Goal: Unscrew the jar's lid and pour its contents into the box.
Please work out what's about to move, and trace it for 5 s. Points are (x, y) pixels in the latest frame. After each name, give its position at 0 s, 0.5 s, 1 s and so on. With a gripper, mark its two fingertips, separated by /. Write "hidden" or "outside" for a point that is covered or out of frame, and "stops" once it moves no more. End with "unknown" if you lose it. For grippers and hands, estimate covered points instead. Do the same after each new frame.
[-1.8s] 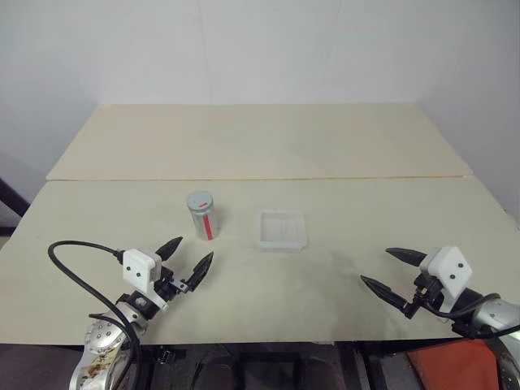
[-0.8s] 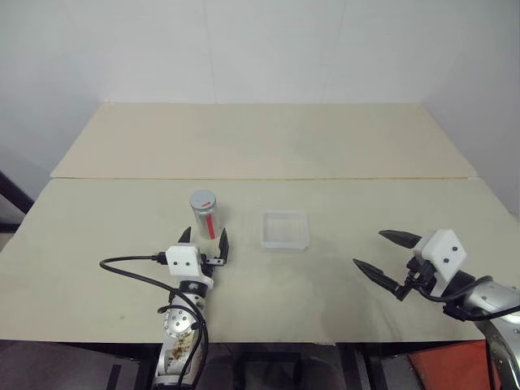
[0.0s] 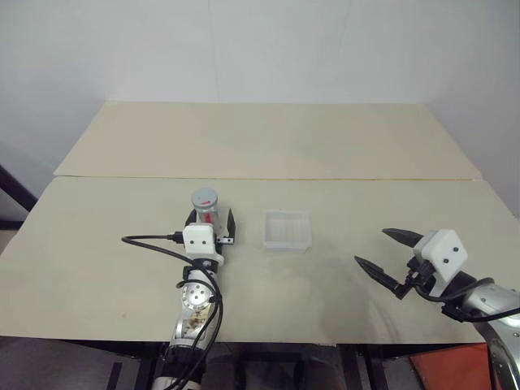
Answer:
silver jar with red stripe: (208, 214) (208, 215) (219, 204) (254, 206) (259, 210) (253, 216) (251, 218) (250, 218) (251, 226) (250, 228) (245, 225)
gray lid with red mark: (205, 197) (205, 199) (215, 191) (254, 195) (259, 200) (253, 204) (251, 206) (250, 207) (252, 214) (250, 216) (245, 212)
left gripper: (196, 207)/(231, 208) (197, 205)/(221, 205) (213, 199)/(233, 201) (247, 201)/(267, 213) (251, 204)/(271, 219) (246, 207)/(264, 225) (244, 209)/(262, 227) (242, 211)/(261, 229) (244, 218)/(265, 236) (244, 220)/(265, 239) (238, 217)/(259, 236)
right gripper: (354, 256)/(382, 230) (355, 260)/(382, 234) (342, 237)/(372, 211) (286, 217)/(316, 189) (257, 210)/(286, 181) (239, 213)/(267, 184) (234, 214)/(259, 188) (233, 214)/(253, 191) (241, 229)/(245, 200) (244, 236)/(238, 202) (235, 223)/(244, 186)

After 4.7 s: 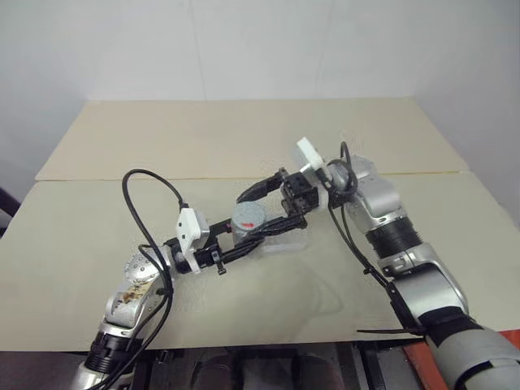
gray lid with red mark: (249, 215) (243, 211) (242, 209) (242, 207) (248, 210) (250, 214) (250, 216) (247, 217) (246, 215) (245, 213) (241, 212)
left gripper: (242, 219)/(264, 238) (236, 216)/(256, 234) (235, 214)/(254, 232) (236, 212)/(256, 230) (240, 216)/(260, 235) (245, 219)/(266, 238) (245, 221)/(266, 238) (241, 222)/(263, 240) (239, 221)/(260, 239) (238, 219)/(258, 237) (235, 217)/(256, 234)
right gripper: (243, 236)/(236, 201) (229, 214)/(249, 176) (217, 209)/(245, 176) (219, 214)/(245, 187) (227, 221)/(245, 194) (240, 232)/(235, 202) (249, 233)/(240, 199) (263, 225)/(264, 177) (219, 214)/(247, 177) (223, 219)/(250, 183) (236, 220)/(262, 187)

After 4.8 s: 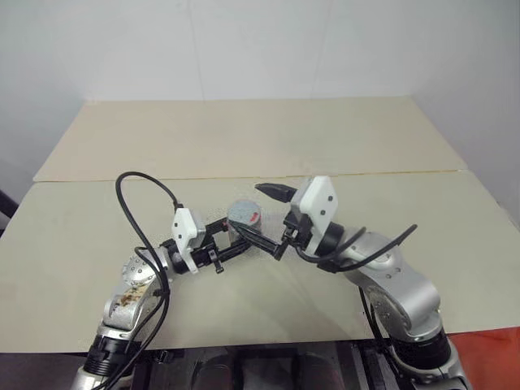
right gripper: (228, 221)/(254, 186) (248, 219)/(274, 188) (240, 220)/(266, 188) (232, 221)/(258, 188) (233, 223)/(258, 189) (249, 221)/(275, 189) (229, 225)/(253, 188) (219, 220)/(243, 183) (234, 219)/(258, 184) (253, 220)/(278, 188) (227, 221)/(249, 184)

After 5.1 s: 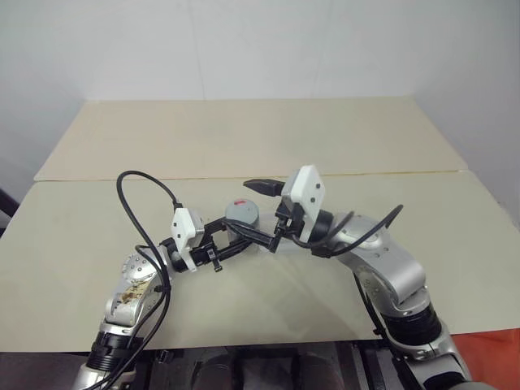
gray lid with red mark: (242, 212) (243, 214) (241, 214) (240, 215) (240, 216) (242, 216) (242, 215) (243, 214) (248, 212) (253, 209) (282, 209)
right gripper: (222, 220)/(243, 184) (223, 224)/(242, 188) (246, 224)/(266, 190) (260, 230)/(280, 195) (244, 233)/(264, 195) (232, 231)/(251, 194) (230, 226)/(243, 201) (229, 225)/(241, 202) (235, 216)/(244, 199) (242, 206)/(249, 195) (272, 201)/(277, 196)

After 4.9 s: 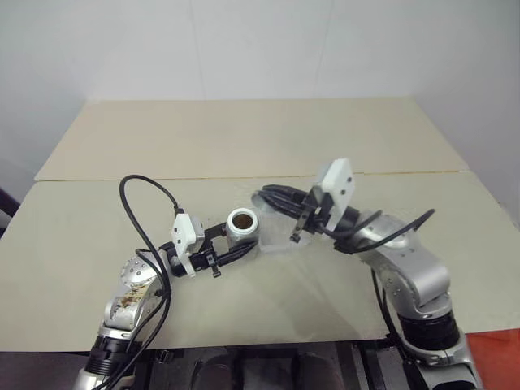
silver jar with red stripe: (243, 232) (241, 227) (233, 214) (235, 204) (264, 188) (288, 185) (291, 189) (291, 188) (290, 187) (283, 177) (256, 161)
gray lid with red mark: (266, 201) (346, 245) (345, 261) (338, 264) (339, 266) (341, 267) (341, 267) (341, 267) (341, 267) (340, 265) (334, 263)
left gripper: (236, 223)/(258, 240) (235, 218)/(256, 236) (228, 209)/(249, 225) (231, 198)/(249, 215) (263, 182)/(276, 182) (295, 185)/(301, 178) (303, 192)/(307, 189) (302, 191)/(306, 188) (302, 190)/(306, 187) (291, 179)/(298, 179) (255, 158)/(270, 164)
right gripper: (257, 193)/(262, 187) (335, 236)/(340, 232) (334, 259)/(343, 245) (321, 267)/(341, 241) (318, 272)/(344, 242) (320, 268)/(349, 241) (320, 265)/(350, 239) (319, 265)/(349, 240) (318, 266)/(348, 241) (320, 267)/(350, 244) (322, 268)/(353, 244)

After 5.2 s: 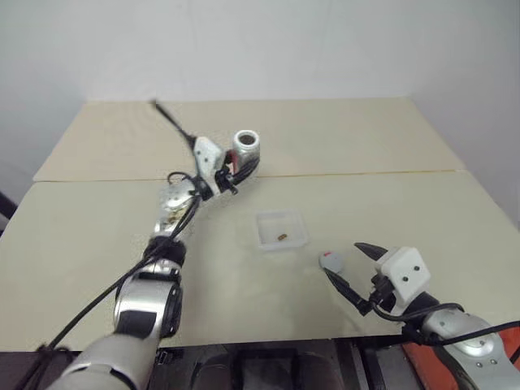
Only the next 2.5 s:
silver jar with red stripe: (245, 154) (230, 187) (220, 207) (218, 208) stops
left gripper: (241, 149)/(259, 158) (224, 180)/(243, 187) (210, 202)/(230, 209) (198, 218)/(215, 235) (185, 234)/(200, 260) (180, 242)/(194, 272)
right gripper: (323, 268)/(354, 244) (318, 267)/(347, 242) (320, 268)/(347, 242) (347, 277)/(370, 247) (373, 286)/(394, 252) (392, 293)/(410, 257)

